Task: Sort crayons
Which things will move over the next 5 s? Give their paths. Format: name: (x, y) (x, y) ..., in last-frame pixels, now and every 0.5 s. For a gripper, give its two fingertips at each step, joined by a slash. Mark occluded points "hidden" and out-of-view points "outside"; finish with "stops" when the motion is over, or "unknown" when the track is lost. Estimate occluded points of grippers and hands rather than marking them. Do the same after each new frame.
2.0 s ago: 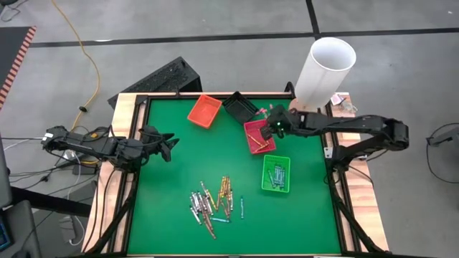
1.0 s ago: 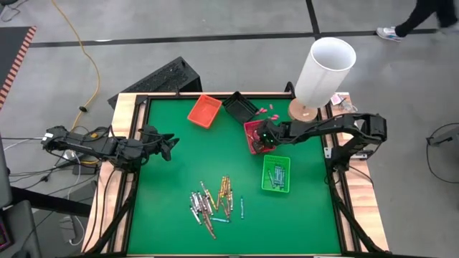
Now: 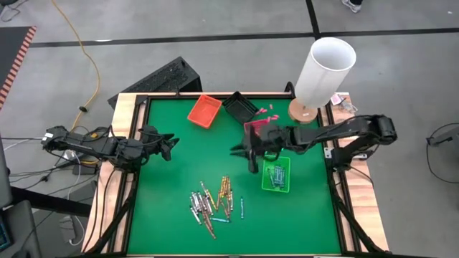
yellow crayon: (225, 186) (225, 186) (225, 186) (225, 186) (225, 186) (227, 188) (230, 190) (232, 192) stops
yellow crayon: (229, 188) (229, 188) (229, 188) (229, 188) (229, 188) (233, 191) (239, 194) (244, 196) stops
light blue crayon: (242, 207) (242, 207) (242, 207) (242, 207) (242, 207) (242, 207) (246, 208) (251, 209) stops
white crayon: (232, 200) (232, 200) (232, 200) (232, 200) (232, 200) (233, 201) (239, 203) (243, 204) stops
brown crayon: (227, 186) (227, 186) (227, 186) (227, 186) (227, 186) (230, 187) (234, 189) (237, 191) hidden hidden (239, 191)
robot's right gripper: (230, 155)/(230, 152) (219, 177)/(217, 174) (219, 182)/(217, 179) (219, 183)/(217, 181) (221, 183)/(218, 181) (222, 183)/(219, 181) (221, 182)/(219, 180) (227, 192)/(225, 189) (228, 192)/(226, 190) (227, 189)/(225, 187) (226, 184)/(226, 184)

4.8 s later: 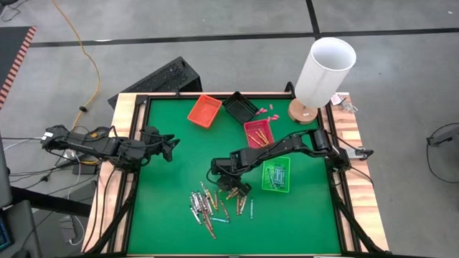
robot's right gripper: (226, 185)/(226, 185) (226, 183)/(225, 183) (224, 181)/(224, 181) (222, 175)/(222, 175) (217, 168)/(217, 168) (215, 152)/(215, 152) (220, 130)/(220, 130) (235, 116)/(235, 116) (252, 113)/(252, 113) (268, 126)/(268, 126) (281, 143)/(281, 143)

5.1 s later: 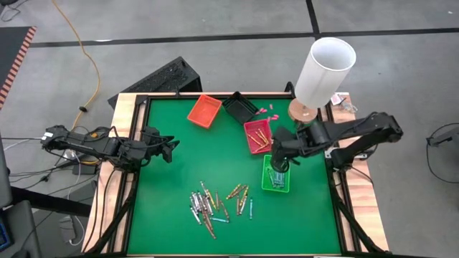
robot's right gripper: (278, 146)/(278, 146) (269, 142)/(269, 141) (263, 133)/(263, 133) (262, 133)/(262, 133) (261, 133)/(261, 133) (258, 139)/(259, 139) (258, 141)/(259, 140) (251, 135)/(253, 133) (234, 157)/(233, 154) (230, 183)/(229, 180) (233, 188)/(231, 185)

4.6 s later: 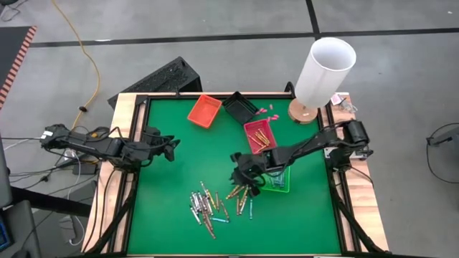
yellow crayon: (233, 191) (233, 191) (233, 191) (233, 191) (232, 190) (231, 189) (233, 174) (235, 155) (247, 135) hidden hidden
robot's right gripper: (231, 184)/(230, 181) (233, 188)/(231, 185) (235, 190)/(233, 187) (235, 190)/(234, 187) (237, 191)/(235, 188) (237, 186)/(237, 185) (236, 181)/(236, 181) (233, 160)/(233, 160) (250, 139)/(250, 139) (265, 138)/(265, 138) (266, 140)/(266, 140)

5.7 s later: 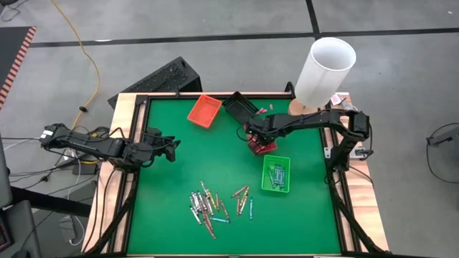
robot's right gripper: (263, 140)/(263, 140) (262, 140)/(262, 140) (260, 142)/(260, 142) (260, 142)/(260, 142) (257, 142)/(259, 139) (243, 158)/(242, 155) (244, 191)/(242, 187) (247, 194)/(245, 191) stops

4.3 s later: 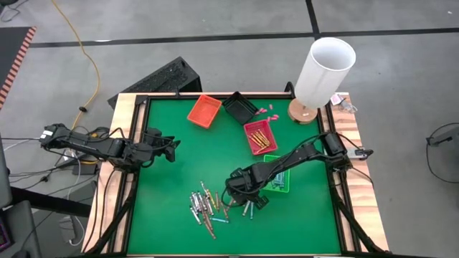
robot's right gripper: (248, 196)/(245, 193) (245, 195)/(245, 195) (246, 194)/(246, 193) (242, 175)/(242, 175) (254, 139)/(254, 139) (257, 132)/(257, 132) (260, 132)/(261, 132) (262, 126)/(262, 126) (264, 125)/(264, 125) (264, 124)/(264, 124) (267, 123)/(267, 123)

